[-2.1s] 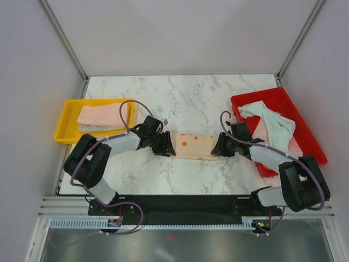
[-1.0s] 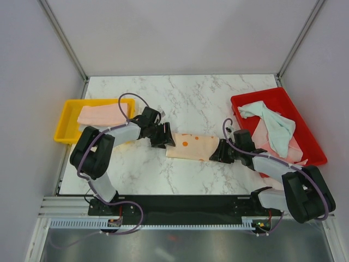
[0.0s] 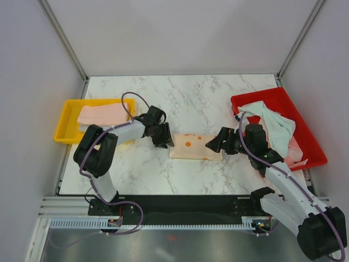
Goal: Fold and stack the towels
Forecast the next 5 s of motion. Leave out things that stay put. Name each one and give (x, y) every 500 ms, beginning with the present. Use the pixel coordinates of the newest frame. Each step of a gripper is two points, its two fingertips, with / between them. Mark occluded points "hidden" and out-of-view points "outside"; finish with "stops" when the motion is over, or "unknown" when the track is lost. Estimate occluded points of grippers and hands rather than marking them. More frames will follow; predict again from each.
peach towel with orange dots: (196, 147) (196, 147) (196, 147) (189, 145) (168, 136) (132, 115) (119, 110) (110, 112) (106, 113) stops
robot's left gripper: (168, 147)/(173, 145) (169, 147)/(178, 144) (175, 147)/(178, 146) (173, 141)/(173, 141) (146, 128)/(146, 128) (111, 109)/(111, 109) (97, 107)/(97, 107) (89, 110)/(89, 110) (79, 114)/(90, 113) (89, 99)/(104, 96) (163, 119)/(175, 121)
robot's right gripper: (206, 145)/(218, 146) (209, 150)/(212, 151) (209, 154)/(211, 155) (207, 147)/(211, 148) (207, 135)/(214, 136) (204, 137)/(216, 141) (203, 137)/(215, 139) (203, 138)/(216, 139) (203, 138)/(216, 140) (206, 130)/(220, 133) (254, 102)/(269, 112)

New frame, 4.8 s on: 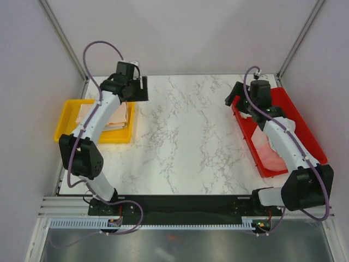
mint green towel: (273, 123) (273, 123) (271, 122) (264, 117) (263, 117) (267, 111) (270, 105) (267, 106) (222, 144) (193, 164) (194, 159)
pink towel: (274, 148) (273, 146) (271, 141) (264, 128) (262, 126) (264, 126) stops
robot's left gripper: (133, 99)/(148, 98) (166, 126)/(177, 128) (166, 124)/(177, 127) (165, 125)/(176, 128) (166, 126)/(177, 128) (166, 127)/(177, 129) (166, 127)/(177, 129) (149, 115)/(163, 113) (134, 120)/(148, 115) (152, 126)/(165, 123) (178, 122)/(189, 120)
robot's right gripper: (227, 100)/(243, 107) (262, 118)/(277, 126) (274, 116)/(274, 116) (276, 107)/(276, 107) (272, 115)/(272, 115) (274, 119)/(277, 120) (282, 117)/(282, 117) (266, 77)/(266, 77) (182, 167)/(182, 167) (193, 143)/(199, 143) (214, 141)/(220, 143)

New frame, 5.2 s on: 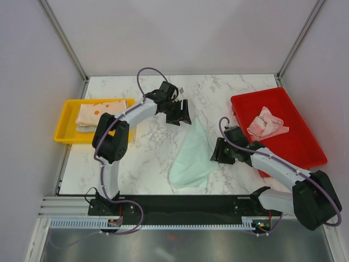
mint green towel: (194, 159) (194, 159) (194, 159) (195, 154) (194, 141) (195, 140) (196, 139) (197, 138) (197, 140) (197, 145) (202, 150)
robot's left gripper: (180, 124)/(191, 123) (168, 136)/(179, 136) (171, 176)/(180, 175) (182, 155)/(182, 155) (165, 122)/(175, 120) (164, 165)/(173, 164) (177, 167)/(186, 164) (182, 165)/(184, 164) (181, 165)/(181, 165) (179, 154)/(179, 154) (158, 142)/(158, 142)
robot's right gripper: (211, 159)/(218, 161) (209, 160)/(218, 162) (211, 164)/(214, 165) (206, 162)/(212, 163) (204, 156)/(212, 157) (203, 159)/(210, 160) (204, 160)/(211, 161) (203, 160)/(210, 162) (196, 158)/(202, 159) (206, 142)/(206, 142) (224, 127)/(224, 127)

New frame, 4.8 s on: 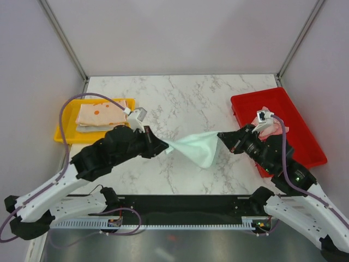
mint green towel: (198, 147) (203, 159) (203, 168) stops
robot's left gripper: (168, 144)/(168, 144) (165, 155)/(165, 155) (165, 158)/(165, 158) (166, 153)/(166, 153) stops
robot's right gripper: (218, 133)/(218, 133) (207, 133)/(207, 133) (199, 130)/(208, 131) (196, 157)/(200, 160) (193, 156)/(197, 160) (193, 157)/(197, 161) (195, 159)/(197, 161) (194, 158)/(197, 160) (195, 157)/(195, 157) (197, 156)/(197, 156) (195, 153)/(195, 153)

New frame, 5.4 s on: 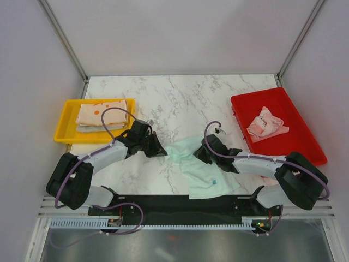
mint green towel: (203, 167) (203, 166) (202, 166) (202, 165) (201, 165) (195, 161) (192, 148) (189, 131) (188, 125) (188, 132) (187, 138)
robot's left gripper: (166, 153)/(166, 153) (165, 153)/(169, 151) (156, 166)/(165, 164) (158, 160)/(164, 158) (162, 159)/(162, 159) (164, 135)/(164, 135) (165, 127)/(165, 127) (167, 91)/(167, 91) (168, 88)/(168, 88) (165, 115)/(165, 115) (168, 142)/(168, 142)
robot's right gripper: (194, 154)/(195, 154) (197, 148)/(197, 148) (197, 151)/(197, 151) (198, 151)/(198, 151) (198, 151)/(198, 151) (217, 134)/(217, 134) (223, 117)/(223, 117) (214, 85)/(214, 85) (210, 80)/(210, 80) (208, 112)/(208, 112) (211, 133)/(211, 133)

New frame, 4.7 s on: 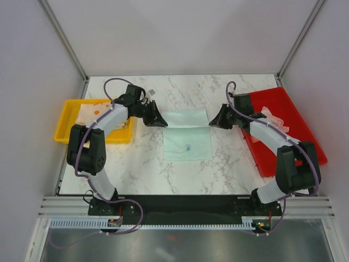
mint green towel: (187, 135) (187, 140) (187, 141) (187, 142) (187, 144) (187, 145) (187, 146) (189, 147) (188, 148) (187, 150) (187, 152)
robot's left gripper: (166, 125)/(166, 125) (167, 150)/(167, 150) (167, 151)/(167, 151) (166, 150)/(166, 150) (167, 160)/(167, 160) (167, 165)/(168, 165) (169, 164)/(169, 164) (171, 166)/(171, 166) (169, 167)/(169, 167) (166, 172)/(166, 172) (166, 172)/(166, 172)
robot's right gripper: (211, 124)/(211, 124) (210, 145)/(210, 145) (210, 147)/(210, 147) (212, 143)/(212, 143) (211, 155)/(211, 155) (211, 161)/(211, 161) (212, 157)/(212, 157) (215, 161)/(215, 161) (213, 163)/(213, 163) (211, 170)/(211, 170) (210, 171)/(210, 171)

